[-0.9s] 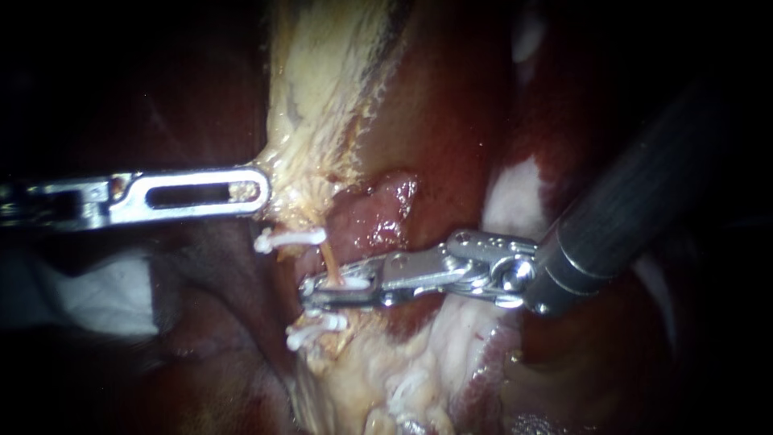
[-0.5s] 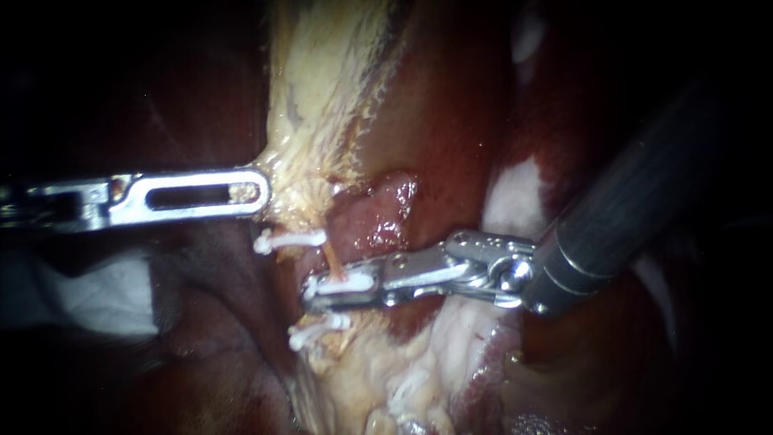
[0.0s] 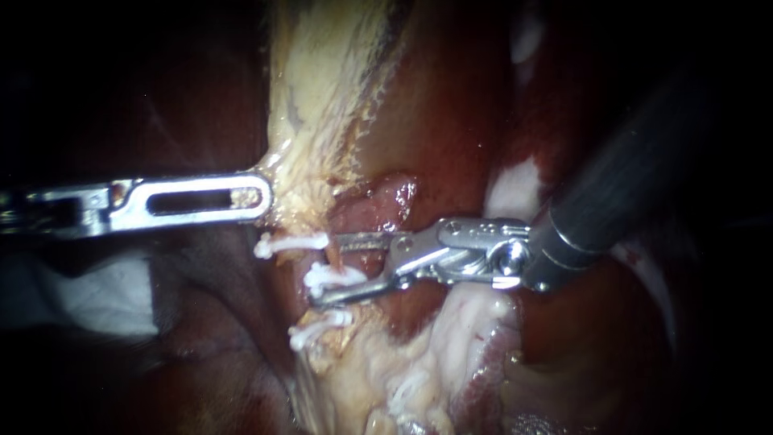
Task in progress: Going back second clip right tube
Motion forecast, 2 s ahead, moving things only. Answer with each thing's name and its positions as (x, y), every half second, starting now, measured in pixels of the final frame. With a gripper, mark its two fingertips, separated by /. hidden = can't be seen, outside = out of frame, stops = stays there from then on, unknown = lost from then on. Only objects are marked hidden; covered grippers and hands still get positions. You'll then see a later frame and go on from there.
white surgical clip: (336, 286) (336, 290) (337, 293) (344, 293) (356, 291)
pale yellow gallbladder: (324, 105) (323, 105) (323, 105) (329, 104) (341, 101)
left gripper: (273, 196)/(268, 202) (272, 196)/(267, 202) (271, 197)/(266, 203) (286, 196)/(281, 202) (312, 193)/(307, 200)
right gripper: (304, 242)/(310, 301) (357, 237)/(363, 301) (410, 233)/(415, 302) (443, 228)/(448, 300) (462, 223)/(468, 296)

